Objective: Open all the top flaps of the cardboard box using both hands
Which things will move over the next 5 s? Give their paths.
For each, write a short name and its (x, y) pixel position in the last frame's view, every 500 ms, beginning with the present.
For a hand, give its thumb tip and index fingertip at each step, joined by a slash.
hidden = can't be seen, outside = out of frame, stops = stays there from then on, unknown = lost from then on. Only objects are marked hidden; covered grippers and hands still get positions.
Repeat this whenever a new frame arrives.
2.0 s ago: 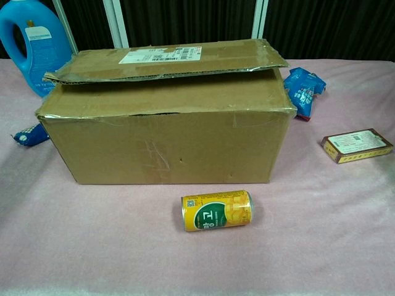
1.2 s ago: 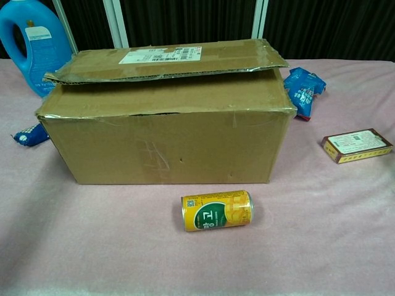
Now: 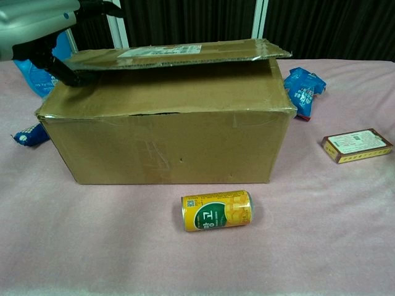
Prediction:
brown cardboard box: (168, 112) (168, 102) (168, 104) (168, 112) (168, 112) (168, 112) (168, 112) (168, 112) (168, 112) (168, 111) (168, 107)
left robot hand: (99, 76)/(123, 15) outside outside outside (6, 31)/(0, 0) outside outside outside outside outside outside
right robot hand: outside outside outside outside outside outside (262, 14)/(236, 12) (242, 38)/(225, 42) (244, 42)/(226, 48) (244, 44)/(227, 48) (238, 33)/(235, 36)

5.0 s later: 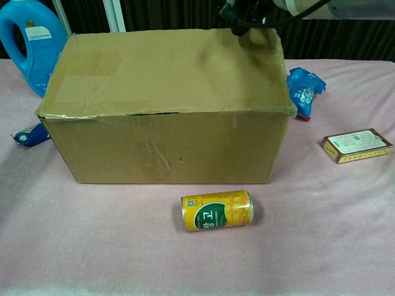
brown cardboard box: (168, 107) (167, 97) (152, 95) (141, 108) (143, 111) (144, 111) (147, 111) (153, 122) (152, 159) stops
right robot hand: (238, 33)/(235, 36) (241, 3)/(238, 9) outside outside outside outside outside outside (354, 29)/(337, 12) outside outside

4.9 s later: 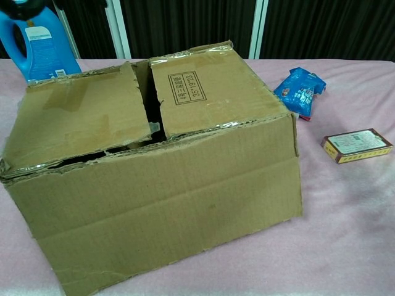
left robot hand: (46, 1)/(63, 7) (128, 18)/(122, 41) (154, 59)/(144, 88) (157, 81)/(148, 111) (152, 40)/(130, 76) (112, 10)/(98, 60) (59, 7)/(30, 37) outside outside outside outside

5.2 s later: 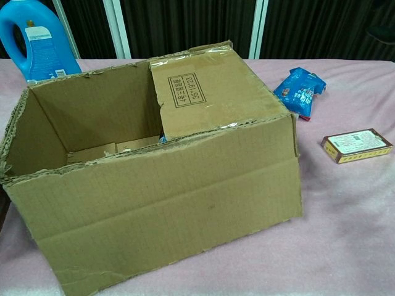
brown cardboard box: (151, 159) (151, 159) (151, 159) (151, 159) (151, 159) (157, 160) (163, 160) (168, 156) (176, 149) (192, 142) (205, 137)
brown bottle with blue label: (172, 143) (172, 143) (172, 143) (172, 143) (172, 143) (176, 142) (181, 141) (186, 138) (192, 134) (203, 130) (213, 127)
right robot hand: (368, 30)/(374, 6) (258, 15)/(215, 5) (155, 46)/(118, 60) (137, 76)/(125, 97) (142, 103)/(153, 125) (153, 101)/(170, 119) (162, 91)/(181, 109) (171, 72)/(188, 89) (189, 45)/(200, 63) (216, 23)/(228, 45) (238, 12)/(251, 36)

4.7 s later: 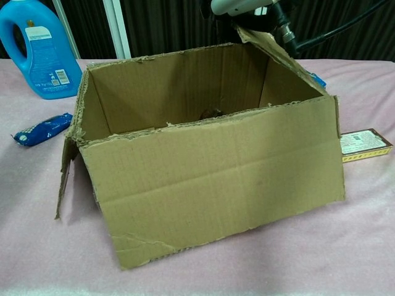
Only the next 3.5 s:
brown cardboard box: (202, 139) (207, 136) (209, 132) (217, 126) (231, 117) (236, 113) (239, 116) (235, 121)
right robot hand: (228, 18)/(241, 40) (245, 7)/(257, 33) (266, 2)/(263, 11) outside outside outside outside outside

